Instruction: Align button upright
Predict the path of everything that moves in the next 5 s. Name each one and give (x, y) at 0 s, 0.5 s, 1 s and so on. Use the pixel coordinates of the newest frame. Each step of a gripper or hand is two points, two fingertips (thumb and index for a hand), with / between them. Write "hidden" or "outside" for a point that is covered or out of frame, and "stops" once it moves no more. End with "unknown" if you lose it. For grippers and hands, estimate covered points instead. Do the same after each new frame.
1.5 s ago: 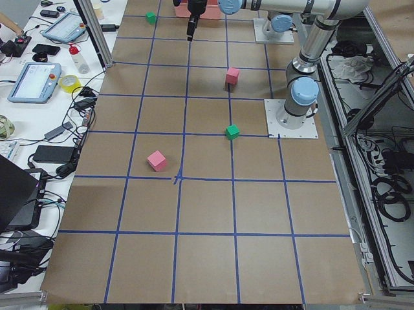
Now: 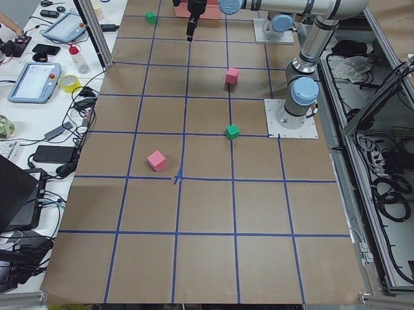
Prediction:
hand on the left: outside outside outside outside (362, 28)/(358, 35) (344, 58)/(340, 63) (350, 100)/(343, 103) (364, 141)/(355, 143) outside outside outside
hand on the right: outside outside outside outside (360, 20)/(364, 30) (379, 29)/(382, 36) outside outside outside outside (364, 102)/(365, 107)
robot's right gripper: outside outside outside outside outside (198, 1)/outside (197, 5)/outside (197, 7)/(200, 1) (197, 10)/(200, 5) stops

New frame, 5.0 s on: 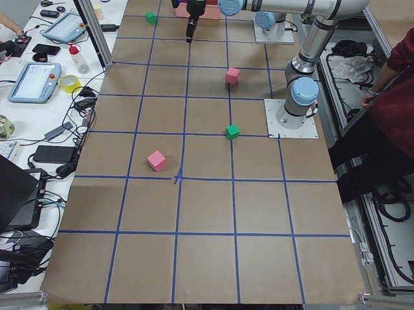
yellow-capped black push button: hidden hidden hidden hidden (179, 30) (178, 48) (177, 64) (177, 66) stops
hand on the right: (364, 102)/(365, 107) (354, 100)/(356, 105) (344, 99)/(347, 103) outside outside outside outside outside outside outside outside
robot's left gripper: (189, 43)/(193, 31) (189, 43)/(193, 31) (189, 43)/(193, 31) (189, 43)/(193, 31) (189, 43)/(193, 31) (189, 43)/(193, 31) (189, 43)/(193, 31) (187, 42)/(191, 30) (188, 45)/(192, 33) (192, 59)/(194, 47) (195, 68)/(196, 57)
robot's right gripper: (198, 9)/(199, 7) (198, 0)/outside outside (187, 5)/(188, 2) (181, 33)/(182, 30) (181, 58)/(181, 54) (180, 67)/(179, 64) (180, 70)/(179, 66) (179, 65)/(177, 56) (179, 44)/(179, 35) (186, 13)/(187, 6)

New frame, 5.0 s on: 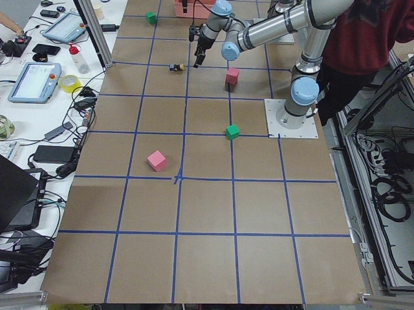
yellow-capped black push button: (177, 67) (177, 67) (177, 67) (177, 67) (177, 67) (177, 67) (179, 65) (183, 62) (187, 58) hidden hidden
robot's left gripper: (195, 68)/(196, 57) (190, 73)/(191, 63) (185, 74)/(187, 64) (182, 72)/(184, 63) (181, 72)/(183, 63) (181, 72)/(183, 64) (179, 67)/(180, 63) (180, 63)/(180, 58) (192, 57)/(191, 52) stops
robot's right gripper: (186, 13)/(187, 6) outside stops

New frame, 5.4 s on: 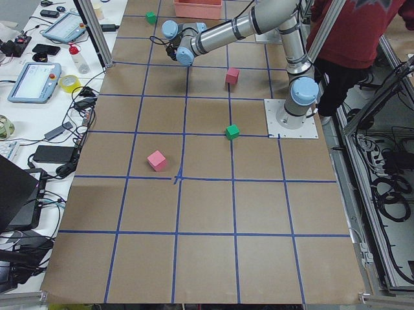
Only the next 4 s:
hand on the right: outside outside (363, 89)/(361, 95) (364, 103)/(362, 110) (365, 109)/(363, 115) (366, 101)/(364, 106) (366, 93)/(365, 97) stops
robot's left gripper: (195, 57)/(191, 52) (196, 58)/(188, 48) (192, 54)/(185, 42) (197, 42)/(195, 29) (196, 31)/(199, 19) (191, 42)/(194, 30) (196, 47)/(197, 34) stops

